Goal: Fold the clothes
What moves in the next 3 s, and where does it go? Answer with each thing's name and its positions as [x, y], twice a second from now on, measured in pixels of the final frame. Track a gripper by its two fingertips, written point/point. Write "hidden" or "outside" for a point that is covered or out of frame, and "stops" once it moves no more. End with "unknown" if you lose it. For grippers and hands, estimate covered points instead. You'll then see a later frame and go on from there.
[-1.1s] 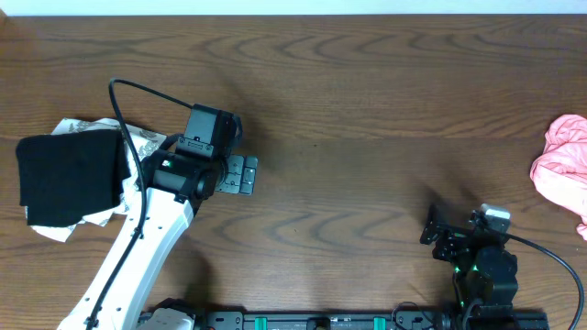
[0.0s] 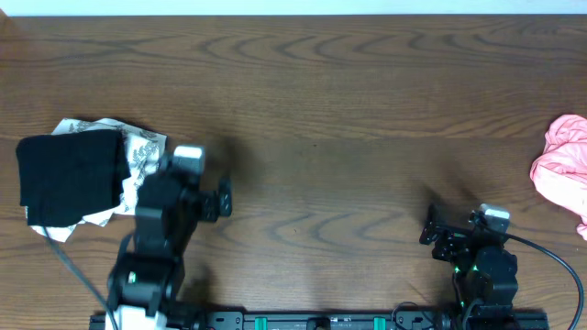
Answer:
robot's left gripper: [181, 168]/[228, 174] [181, 199]/[226, 204] stops

